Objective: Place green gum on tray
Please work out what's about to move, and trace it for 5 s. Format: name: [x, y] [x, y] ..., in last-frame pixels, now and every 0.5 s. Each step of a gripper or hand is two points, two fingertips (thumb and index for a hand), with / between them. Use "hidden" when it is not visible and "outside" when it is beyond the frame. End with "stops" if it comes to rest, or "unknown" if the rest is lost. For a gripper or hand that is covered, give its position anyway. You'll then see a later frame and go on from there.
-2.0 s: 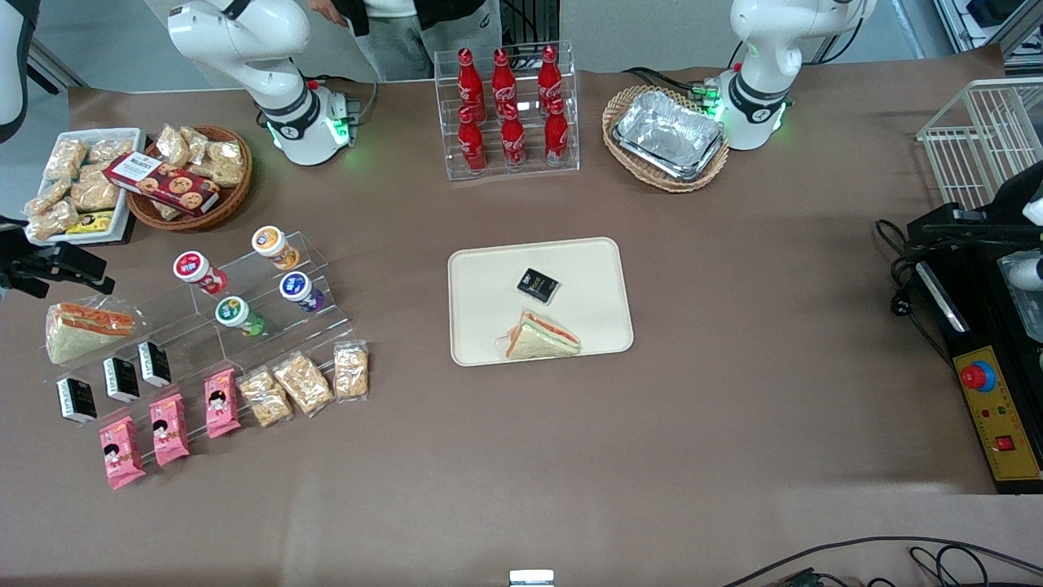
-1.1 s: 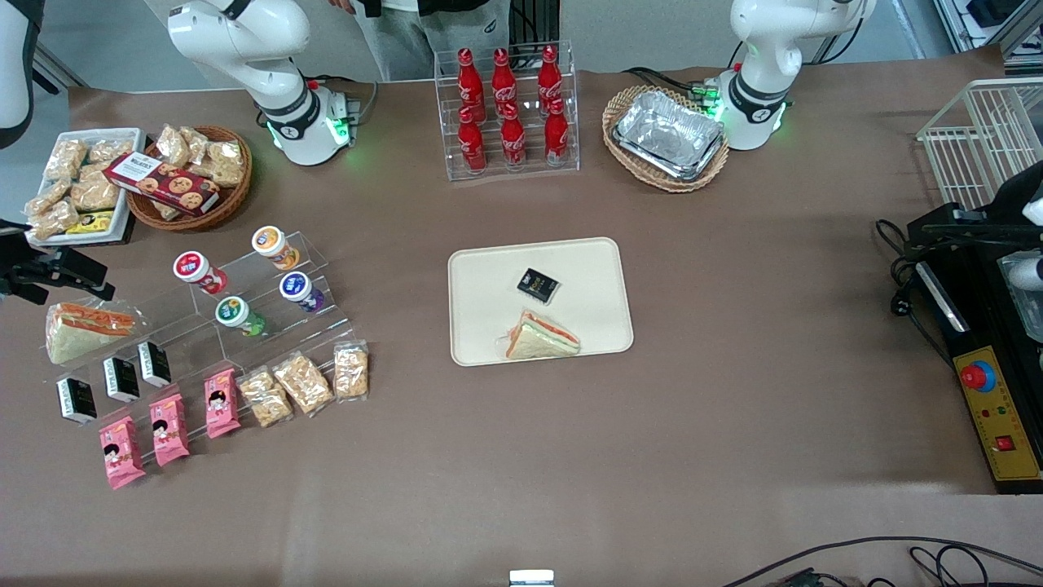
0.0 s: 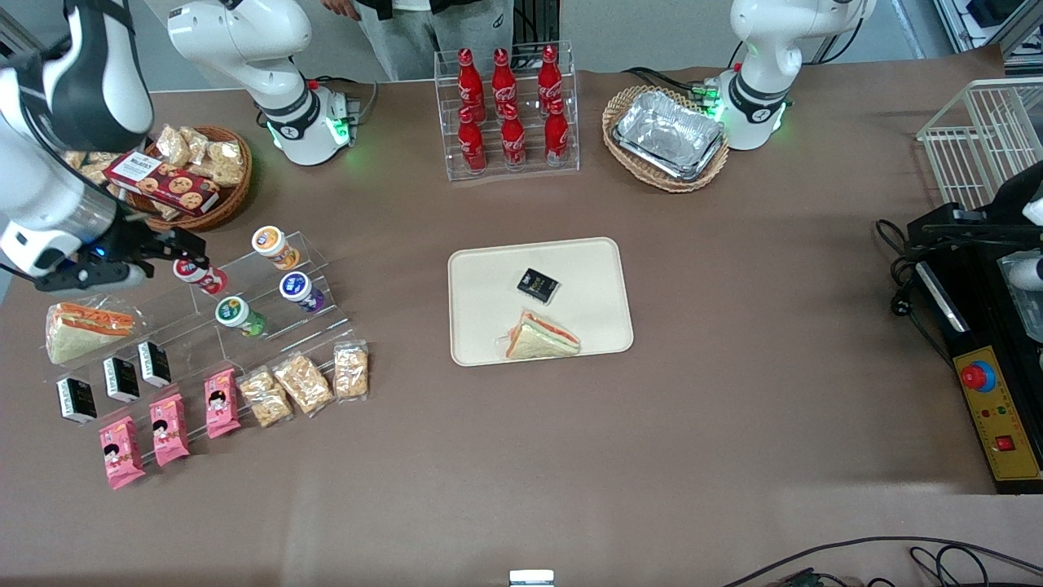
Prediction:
green gum bottle: [240, 316] [240, 316] [240, 316] [240, 316] [245, 316] [244, 319] [212, 312] [232, 296] [276, 276] [319, 257] [399, 273]
human hand on the right: outside outside outside outside outside outside [492, 7]/[495, 15] [498, 8]/[500, 16] [506, 10]/[507, 17] stops
gripper: [155, 274]/[205, 266] [189, 314]/[235, 308] [199, 315]/[244, 310] [210, 314]/[254, 308] [228, 311]/[260, 306] [230, 312]/[257, 308] [199, 309]/[228, 304] [155, 288]/[188, 283] [204, 264]/[239, 261] [295, 239]/[330, 239] [384, 257]/[416, 258]

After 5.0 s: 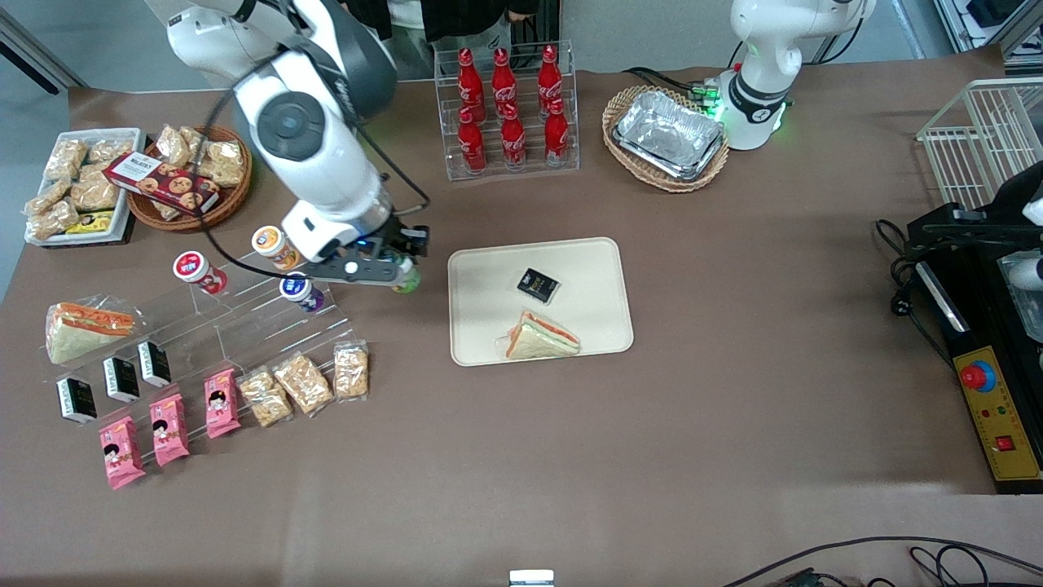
green gum bottle: [401, 274] [434, 286] [444, 292] [445, 301] [451, 298] [465, 283] [469, 274] stops
human hand on the left: outside outside [360, 24]/[363, 34] [359, 23]/[362, 33] [359, 23]/[362, 33] [359, 23]/[362, 34] outside outside outside [336, 20]/[337, 29] [333, 26]/[339, 35]
human hand on the right: [512, 15]/[510, 21] [512, 15]/[510, 21] [511, 14]/[510, 21] [510, 11]/[508, 18] [510, 11]/[508, 18] [510, 11]/[508, 18] outside outside outside [486, 3]/[487, 10] outside
gripper: [385, 257]/[417, 258] [420, 271]/[449, 271] [429, 277]/[457, 277] [429, 289]/[457, 291] [434, 290]/[461, 291] [452, 270]/[478, 269] [456, 262]/[482, 260] [448, 263]/[489, 259] [432, 270]/[475, 269] [333, 297]/[385, 299] [228, 307]/[284, 308]

